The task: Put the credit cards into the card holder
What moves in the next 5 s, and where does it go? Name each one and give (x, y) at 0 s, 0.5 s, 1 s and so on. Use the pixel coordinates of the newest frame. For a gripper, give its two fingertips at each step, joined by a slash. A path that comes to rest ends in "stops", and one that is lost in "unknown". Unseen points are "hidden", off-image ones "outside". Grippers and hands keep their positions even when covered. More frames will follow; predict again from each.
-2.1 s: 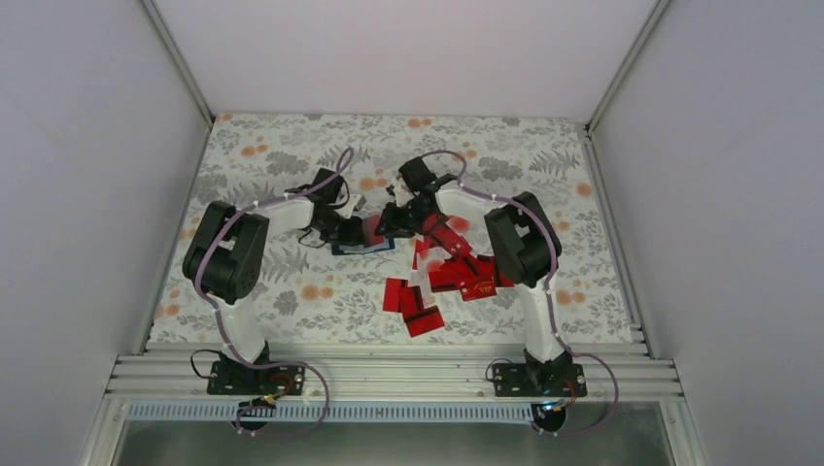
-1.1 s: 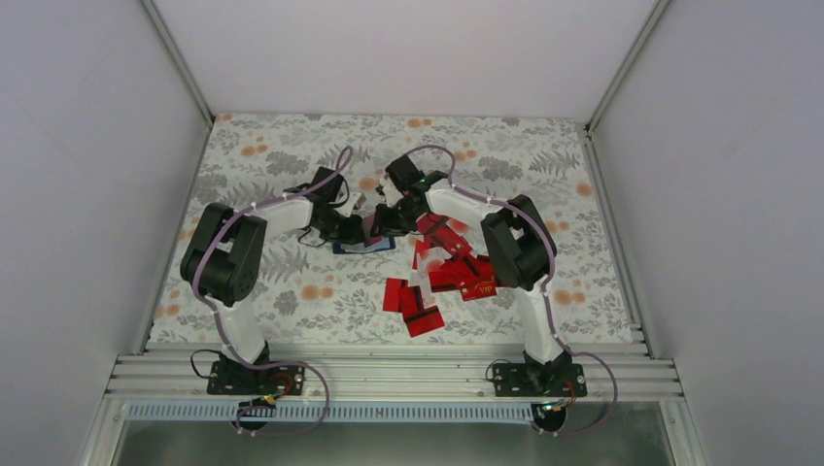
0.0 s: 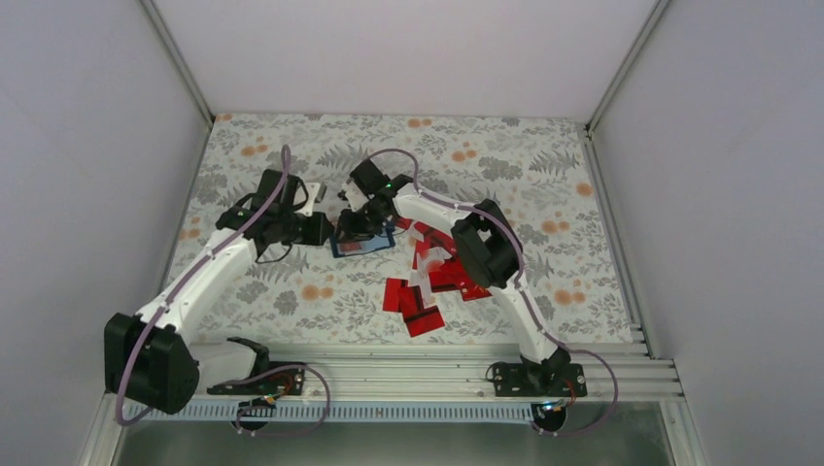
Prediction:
robot's left gripper: (327, 229)/(332, 229) (288, 220)/(327, 222) (333, 244)/(356, 251) (384, 276)/(401, 287) (401, 298)/(415, 313) (402, 314)/(413, 335) (406, 312)/(417, 339) (414, 312)/(425, 337) (419, 293)/(431, 311) (426, 301)/(437, 313) (423, 313)/(435, 323)
robot's right gripper: (335, 241)/(343, 241) (333, 239)/(341, 239) (388, 239)/(399, 238) (442, 270)/(456, 274) (443, 292)/(461, 300) (439, 315)/(455, 324) (443, 309)/(460, 318) (445, 307)/(462, 316) (447, 301)/(465, 310) (447, 285)/(464, 296) (447, 303)/(462, 318)

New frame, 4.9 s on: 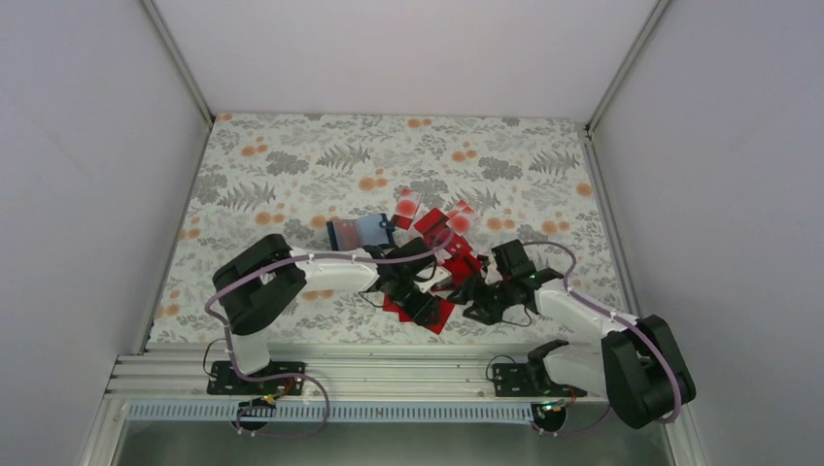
robot's left gripper: (425, 312)/(437, 323) (419, 312)/(432, 322) (428, 318)/(439, 326) (421, 295)/(434, 303) (441, 259)/(454, 268) (468, 271)/(480, 282) (457, 271)/(472, 284) (445, 277)/(461, 288) (444, 282)/(461, 293) (444, 288)/(461, 297) (447, 289)/(464, 296)
robot's right gripper: (448, 299)/(463, 313) (441, 303)/(454, 317) (433, 299)/(444, 312) (440, 280)/(453, 291) (477, 266)/(494, 282) (484, 283)/(497, 302) (478, 281)/(486, 295) (475, 281)/(481, 290) stops

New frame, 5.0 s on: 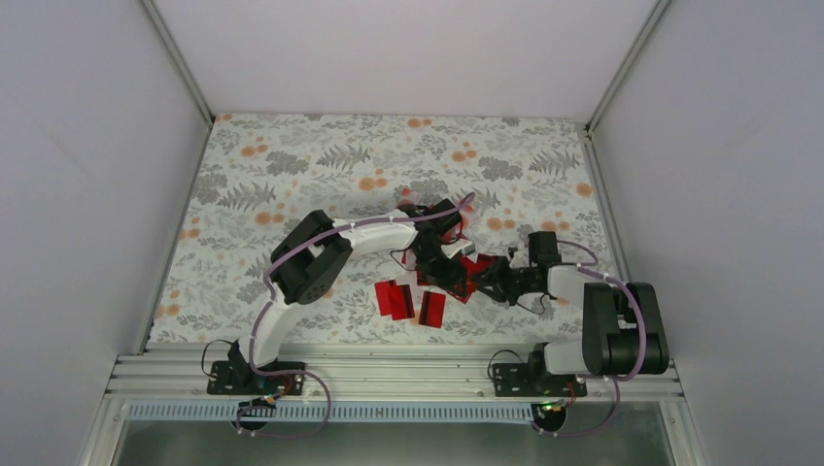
red credit card with gold print: (465, 287) (465, 284) (466, 282) (467, 281) (472, 259) (392, 234) (345, 230) (345, 239) (348, 239) (352, 238) (352, 232)
robot's left gripper: (447, 289)/(464, 296) (454, 287)/(468, 291) (460, 284)/(468, 286) (466, 284)/(466, 284) (465, 269)/(465, 269) (393, 237)/(394, 237) (345, 234)/(345, 234) (347, 246)/(347, 246) (350, 245)/(351, 244) (352, 243)/(353, 243) (354, 236)/(354, 236)
robot's right gripper: (471, 281)/(476, 289) (472, 283)/(475, 289) (471, 283)/(474, 289) (471, 283)/(474, 289) (484, 266)/(492, 275) (489, 240)/(500, 250) (471, 229)/(484, 239) (428, 220)/(443, 226) (399, 220)/(414, 225) (385, 228)/(398, 231) (378, 229)/(390, 231)

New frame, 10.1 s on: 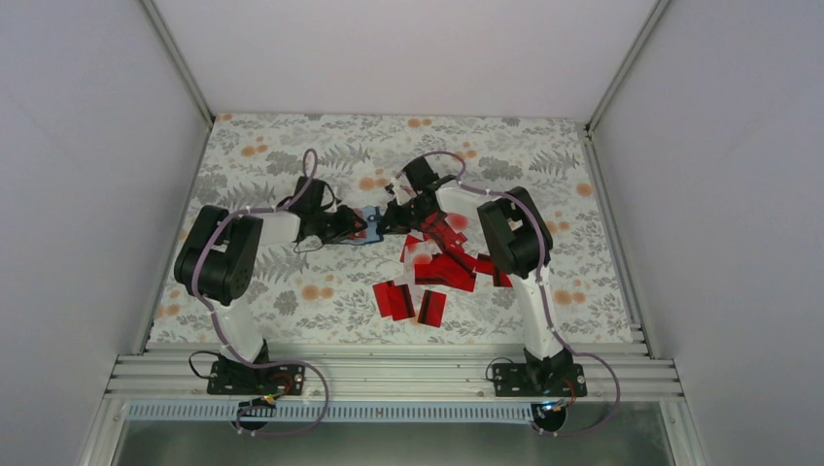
robot's left gripper: (359, 230)/(366, 226) (350, 231)/(368, 225) (336, 230)/(363, 224) (333, 230)/(360, 225) (342, 231)/(366, 225) (345, 231)/(369, 225) (349, 230)/(372, 225) (352, 230)/(376, 226) (350, 238)/(375, 235) (346, 226)/(373, 222) (341, 233)/(351, 233)
robot's right gripper: (379, 235)/(380, 235) (377, 235)/(378, 236) (376, 236)/(377, 236) (376, 236)/(377, 236) (376, 236)/(377, 236) (376, 236)/(377, 236) (376, 236)/(377, 237) (376, 236)/(378, 237) (384, 236)/(393, 237) (387, 239)/(396, 240) (379, 235)/(389, 238)

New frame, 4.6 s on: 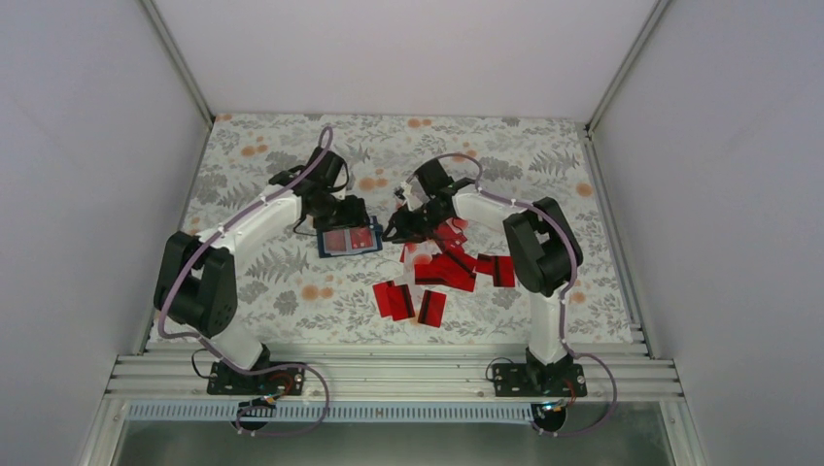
robot's left gripper: (344, 225)/(368, 222) (339, 233)/(349, 233) (341, 238)/(346, 238) (342, 238)/(345, 238) (347, 244)/(350, 244) stops
robot's right gripper: (384, 238)/(392, 240) (378, 236)/(387, 239) (373, 237)/(382, 240) stops

